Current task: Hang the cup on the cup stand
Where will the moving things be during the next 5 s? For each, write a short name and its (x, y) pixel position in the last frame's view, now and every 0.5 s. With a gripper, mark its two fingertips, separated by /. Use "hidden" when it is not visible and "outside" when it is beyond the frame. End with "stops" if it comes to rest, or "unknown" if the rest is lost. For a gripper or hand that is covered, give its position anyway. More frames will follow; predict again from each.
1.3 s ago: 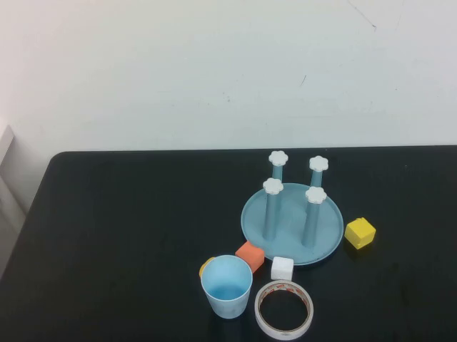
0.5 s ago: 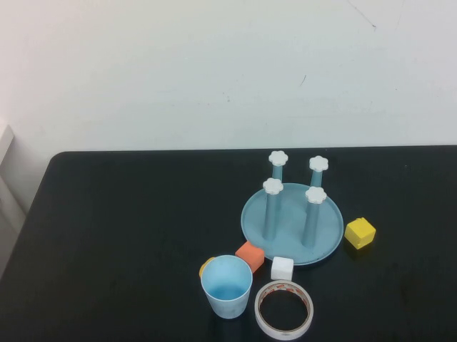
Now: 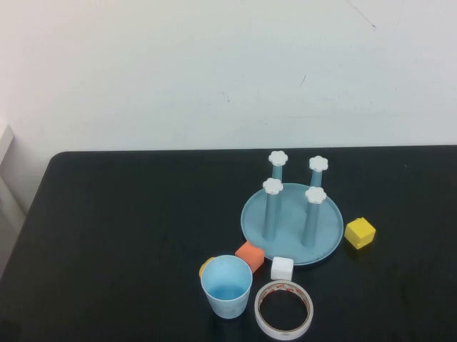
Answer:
light blue plastic cup: (227, 286) (227, 286) (227, 286) (227, 286) (227, 286) (227, 286) (229, 273) (231, 260) (228, 190) (224, 119) (225, 124)
robot's left gripper: (13, 333)/(13, 333) (47, 337)/(47, 337) (50, 243)/(50, 243) (164, 252)/(164, 252) (212, 263)/(230, 277) (218, 273)/(242, 290) (226, 286)/(230, 288) (232, 264)/(232, 264) (214, 167)/(215, 167) (218, 98)/(219, 99) (223, 106)/(223, 107)
robot's right gripper: outside outside outside outside outside outside outside outside outside (423, 252)/(424, 252) (335, 126)/(340, 166)

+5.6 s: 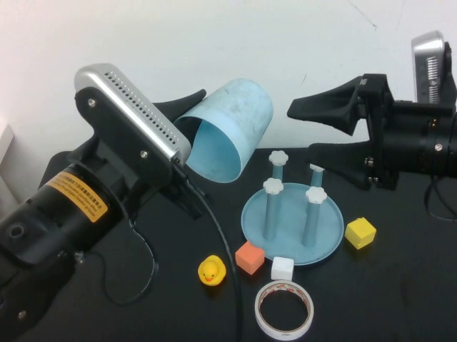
light blue plastic cup: (226, 130) (225, 140) (222, 133) (223, 132) (224, 130) (221, 127) (278, 83) (293, 99) (283, 118) (272, 130) (276, 136)
robot's left gripper: (224, 107)/(225, 108) (223, 116)/(224, 117) (223, 111)/(224, 112) (224, 107)/(225, 107) (229, 110)/(229, 111) (208, 112)/(237, 144) (140, 148)/(160, 167) (106, 240)/(106, 240) (106, 271)/(106, 272) (104, 276)/(104, 276) (101, 284)/(101, 284)
robot's right gripper: (292, 109)/(306, 150) (286, 93)/(298, 137) (245, 71)/(260, 121) (219, 80)/(232, 133) (217, 85)/(231, 130) (214, 79)/(230, 123) (265, 52)/(292, 66) (276, 69)/(309, 51) (261, 117)/(288, 100) (247, 122)/(271, 107) (256, 134)/(277, 119)

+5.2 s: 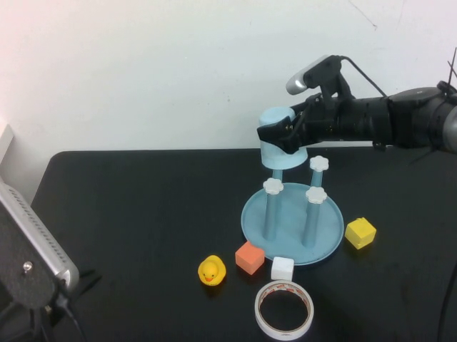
light blue plastic cup: (282, 138) (281, 172) (280, 175) stops
robot's left gripper: (101, 284)/(101, 284) (101, 285)/(101, 285) outside outside stops
robot's right gripper: (263, 133)/(285, 118) (261, 135)/(289, 123) (308, 97)/(311, 96) (362, 47)/(362, 47) outside outside outside outside outside stops

